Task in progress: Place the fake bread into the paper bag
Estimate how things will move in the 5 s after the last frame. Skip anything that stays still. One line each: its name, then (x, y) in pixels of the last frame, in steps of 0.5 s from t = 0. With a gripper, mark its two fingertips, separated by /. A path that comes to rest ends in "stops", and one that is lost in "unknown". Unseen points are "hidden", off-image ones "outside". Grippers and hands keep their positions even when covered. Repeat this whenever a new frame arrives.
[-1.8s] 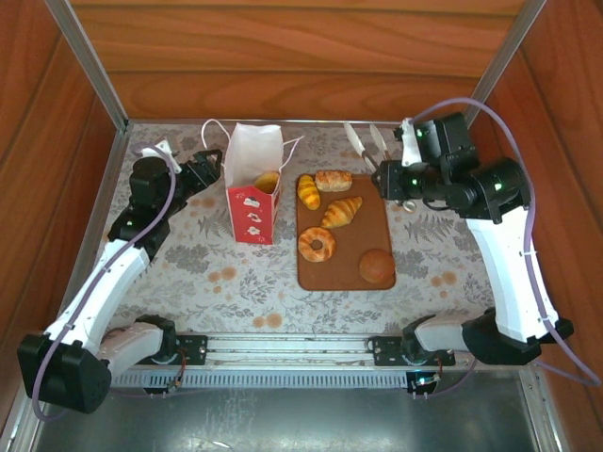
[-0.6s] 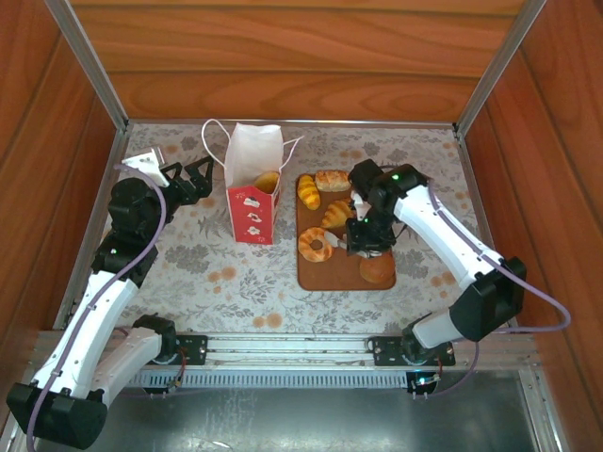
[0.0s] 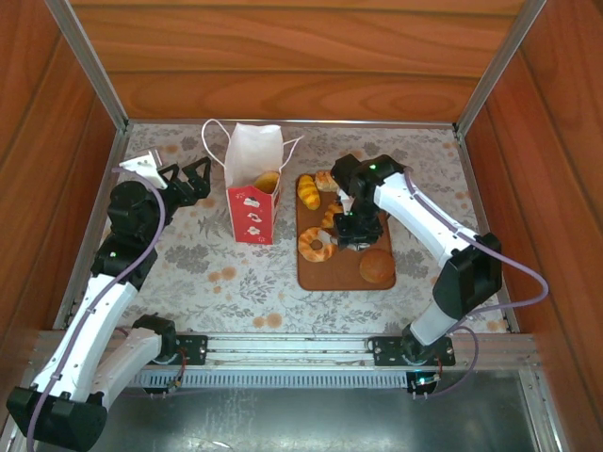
ring-shaped bread: (317, 245) (317, 245) (322, 241) (337, 226) (328, 196) (299, 161) (270, 127) (258, 131) (259, 146) (258, 166) (256, 179)
white-tipped metal tongs: (342, 240) (341, 243) (347, 243) (364, 234) (359, 211) (336, 183) (313, 154) (300, 154) (297, 164) (297, 162) (294, 149)
robot's left gripper: (177, 165)/(207, 159) (176, 166)/(206, 160) (179, 165)/(209, 159) (188, 137)/(215, 132) (208, 149)/(233, 146) (222, 161)/(235, 160) (230, 161)/(232, 161) (232, 160)/(233, 160) (233, 159)/(233, 159) (225, 157)/(237, 154) (219, 139)/(235, 134)
robot's right gripper: (340, 249)/(355, 248) (338, 253)/(353, 252) (343, 254)/(354, 253) (362, 244)/(373, 243) (380, 219)/(392, 218) (369, 184)/(380, 183) (317, 149)/(327, 147) (295, 165)/(304, 163) (296, 177)/(309, 174) (297, 176)/(314, 172) (290, 163)/(305, 159)

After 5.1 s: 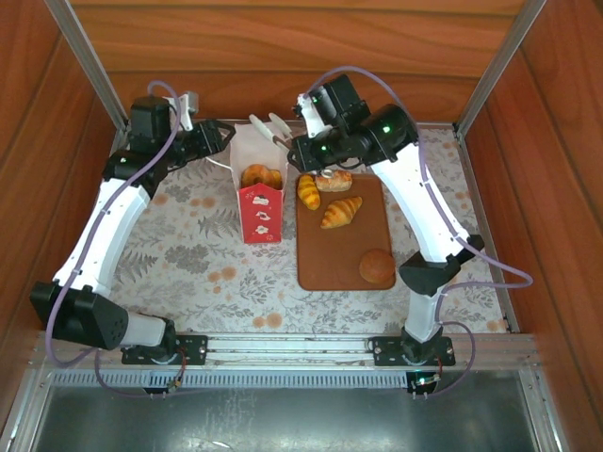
large croissant: (341, 212) (341, 212) (341, 212) (341, 212) (341, 212) (341, 212) (340, 210) (349, 194) (363, 168) (374, 143) (356, 112)
white-tipped metal tongs: (293, 145) (356, 138) (390, 206) (379, 212) (369, 217) (359, 221) (354, 219) (361, 209) (378, 194) (391, 178) (380, 156)
robot's left gripper: (217, 135)/(233, 129) (174, 144)/(199, 137) (150, 205)/(175, 189) (159, 216)/(181, 196) (164, 213)/(184, 193) (160, 201)/(182, 181) (159, 201)/(181, 181) (158, 201)/(181, 182) (182, 173)/(205, 162) (209, 175)/(232, 163) (210, 175)/(232, 163)
robot's right gripper: (291, 159)/(306, 155) (350, 152)/(367, 150) (384, 217)/(401, 219) (374, 224)/(390, 227) (363, 223)/(380, 227) (351, 230)/(369, 236) (346, 228)/(361, 233) (354, 229)/(366, 232) (376, 217)/(388, 219) (388, 195)/(400, 196) (386, 168)/(397, 167)

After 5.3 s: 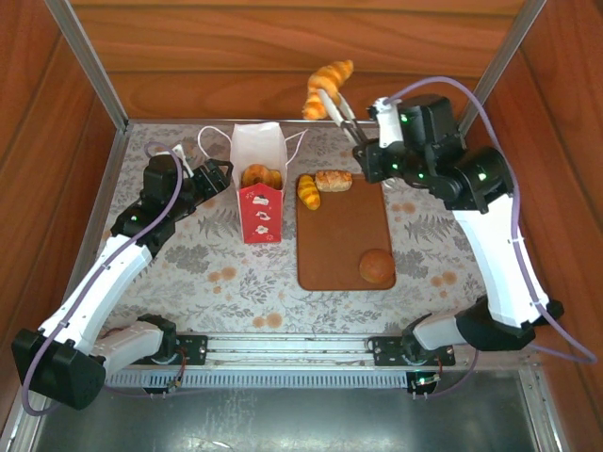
large croissant: (325, 88) (281, 101) (256, 124) (253, 144) (251, 161) (246, 179) stops
white-tipped metal tongs: (357, 137) (317, 142) (292, 155) (289, 170) (286, 178) (287, 174) (298, 148) (330, 176) (363, 203) (357, 214) (344, 218)
robot's left gripper: (212, 176)/(231, 165) (213, 177)/(230, 166) (221, 177)/(233, 168) (224, 172)/(232, 167) (224, 172)/(232, 167) (224, 172)/(232, 167) (222, 166)/(232, 160) (199, 161)/(222, 150) (184, 173)/(210, 158) (180, 177)/(207, 161) (180, 180)/(207, 164)
robot's right gripper: (356, 152)/(367, 149) (314, 151)/(324, 146) (294, 169)/(303, 163) (293, 181)/(302, 175) (287, 193)/(300, 184) (287, 188)/(302, 179) (297, 164)/(314, 155) (364, 154)/(384, 149) (369, 214)/(387, 208) (352, 227)/(368, 220) (339, 232)/(353, 226)

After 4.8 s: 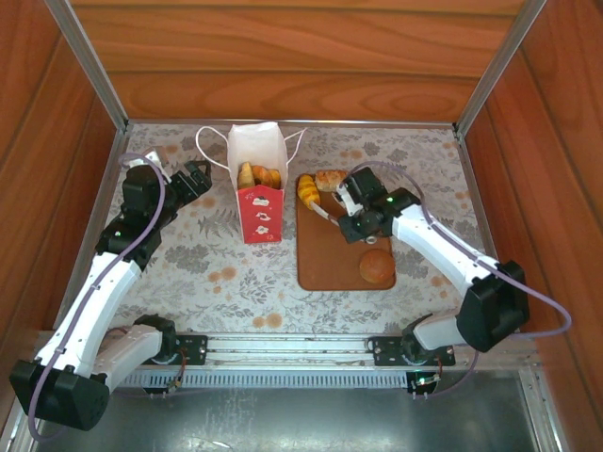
small yellow striped roll: (308, 192) (308, 192) (308, 191) (315, 194) (322, 189) (329, 153) (338, 117) (326, 77) (280, 73) (266, 115) (261, 165)
white-tipped metal tongs: (348, 218) (338, 217) (332, 217) (339, 222) (349, 224) (357, 201) (366, 177) (358, 148) (322, 140) (306, 157) (296, 178)
robot's left gripper: (180, 179)/(207, 163) (179, 182)/(206, 166) (178, 181)/(205, 165) (177, 183)/(205, 167) (179, 180)/(205, 166) (201, 185)/(223, 173) (214, 186)/(233, 171) (215, 181)/(230, 169) (209, 177)/(223, 166) stops
robot's right gripper: (343, 231)/(358, 225) (334, 228)/(347, 223) (331, 231)/(343, 226) (338, 232)/(346, 228) (347, 240)/(355, 236) (358, 206)/(366, 203) (364, 189)/(373, 186) (363, 158)/(373, 155) (324, 153)/(333, 149) (297, 178)/(305, 173) (293, 199)/(308, 190)

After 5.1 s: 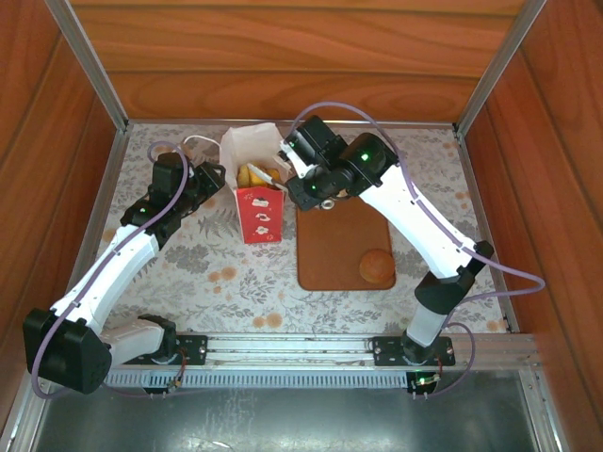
small yellow striped roll: (260, 175) (272, 176) stops
rectangular toasted pastry: (343, 186) (343, 186) (343, 186) (343, 186) (343, 186) (343, 185) (345, 183) (346, 184) (353, 182) (343, 154) (301, 118)
white-tipped metal tongs: (294, 183) (325, 160) (370, 174) (368, 207) (356, 204) (348, 202) (345, 201) (347, 206) (362, 204) (360, 190) (332, 166)
robot's left gripper: (212, 177)/(223, 168) (210, 177)/(224, 167) (192, 185)/(211, 172) (191, 188)/(211, 175) (188, 191)/(209, 177) (186, 192)/(207, 178) (185, 193)/(207, 178) (183, 193)/(205, 179) (181, 193)/(204, 179) (192, 174)/(214, 162) (213, 182)/(232, 170)
robot's right gripper: (293, 197)/(308, 188) (312, 168)/(329, 160) (379, 186)/(398, 186) (355, 218)/(370, 219) (346, 216)/(363, 218) (341, 214)/(357, 217) (339, 210)/(355, 213) (341, 219)/(353, 221) (354, 219)/(366, 220) (369, 195)/(381, 194) (344, 169)/(355, 164)

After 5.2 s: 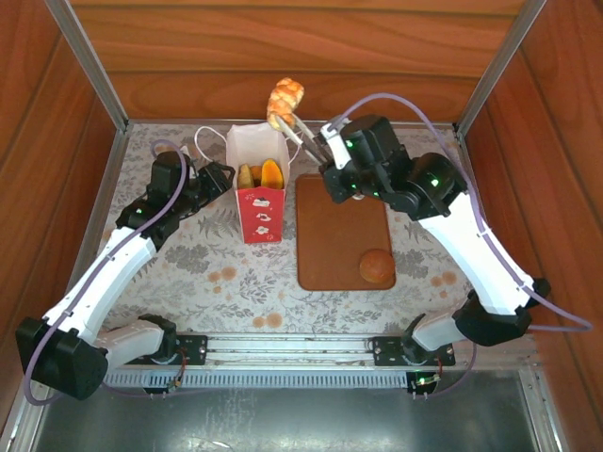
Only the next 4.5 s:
rectangular toasted pastry: (285, 104) (260, 140) (256, 160) (256, 186) stops
white-tipped metal tongs: (321, 156) (297, 179) (289, 191) (290, 190) (301, 183) (315, 167) (348, 198) (382, 229) (402, 252) (402, 263)
robot's left gripper: (219, 181)/(234, 170) (224, 175)/(233, 169) (224, 177)/(233, 171) (219, 174)/(231, 167) (211, 171)/(230, 162) (190, 165)/(211, 152) (191, 166)/(212, 151) (194, 166)/(219, 152) stops
robot's right gripper: (323, 170)/(333, 164) (298, 195)/(307, 189) (292, 205)/(306, 197) (292, 204)/(307, 196) (298, 197)/(313, 189) (312, 182)/(326, 177) (366, 171)/(380, 170) (393, 226)/(408, 228) (396, 265)/(411, 268) (397, 279)/(414, 282)

